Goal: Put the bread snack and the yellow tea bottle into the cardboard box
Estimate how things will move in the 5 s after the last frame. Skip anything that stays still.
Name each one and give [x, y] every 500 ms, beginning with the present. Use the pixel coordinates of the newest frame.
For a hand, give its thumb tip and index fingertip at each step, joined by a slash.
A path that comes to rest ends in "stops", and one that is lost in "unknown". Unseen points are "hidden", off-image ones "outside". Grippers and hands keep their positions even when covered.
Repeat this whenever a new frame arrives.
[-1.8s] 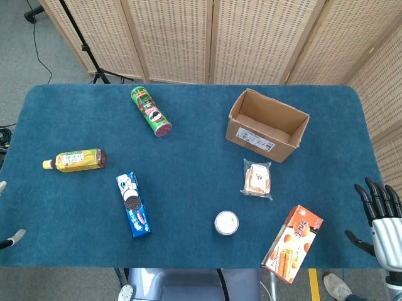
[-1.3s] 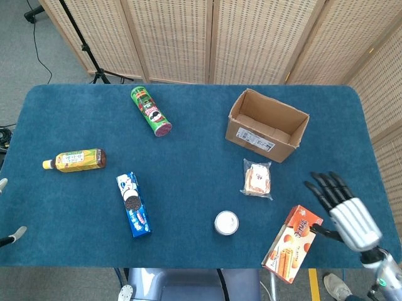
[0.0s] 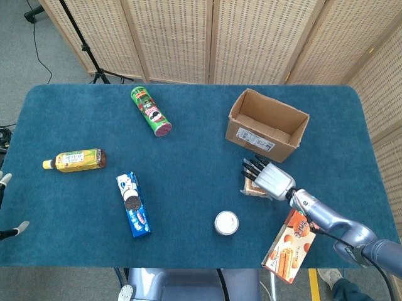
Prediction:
bread snack in clear wrapper: [257, 179] [259, 184] [260, 159] [258, 125] [256, 116] [256, 120] stops
yellow tea bottle: [76, 161] [76, 161] [76, 161] [76, 161] [76, 161] [76, 161] [76, 161] [76, 161] [76, 161] [76, 161] [96, 160]
left robot hand: [28, 222]/[11, 175] [30, 222]/[13, 175] [32, 223]/[16, 176] [35, 225]/[22, 177] [36, 224]/[23, 177] [37, 223]/[25, 177] [39, 216]/[28, 169] [49, 196]/[44, 150] [66, 179]/[67, 137] [78, 175]/[80, 142] [98, 172]/[103, 150]
right robot hand: [253, 187]/[242, 172] [254, 190]/[249, 177] [265, 171]/[251, 152] [267, 138]/[254, 113] [263, 125]/[253, 100] [265, 127]/[251, 91] [298, 151]/[291, 106] [331, 193]/[337, 147] [344, 216]/[358, 172] [347, 215]/[361, 171] [347, 216]/[361, 171]

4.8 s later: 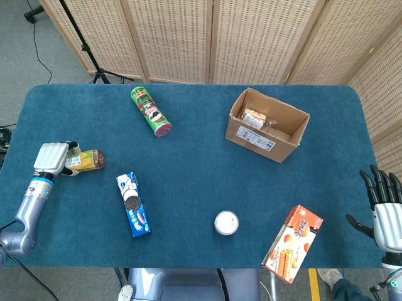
yellow tea bottle: [75, 161] [128, 157] [180, 163] [203, 174] [200, 177] [200, 177] [200, 177] [200, 177] [200, 177] [199, 179] [204, 154]
left robot hand: [78, 172]/[79, 149] [129, 170]/[139, 151] [183, 178]/[195, 165] [211, 179]/[227, 164] [156, 167]/[185, 134] [72, 184]/[68, 135] [45, 199]/[31, 150] [34, 203]/[15, 154] stops
right robot hand: [347, 216]/[361, 171] [348, 215]/[362, 171] [350, 214]/[365, 169] [352, 213]/[366, 168] [347, 213]/[359, 169] [313, 201]/[296, 164] [247, 193]/[231, 178] [212, 190]/[196, 184] [205, 190]/[189, 186] [205, 190]/[190, 190] [211, 172]/[194, 163]

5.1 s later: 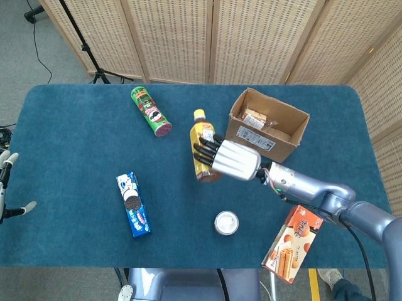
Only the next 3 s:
yellow tea bottle: [205, 148] [229, 112] [260, 98] [267, 105] [269, 108] [264, 116] [259, 122]
right robot hand: [212, 167]/[195, 156] [240, 131]/[224, 104] [265, 115]/[258, 86] [272, 120]/[270, 93] [271, 122]/[274, 97] [261, 129]/[267, 99] [252, 137]/[260, 95]

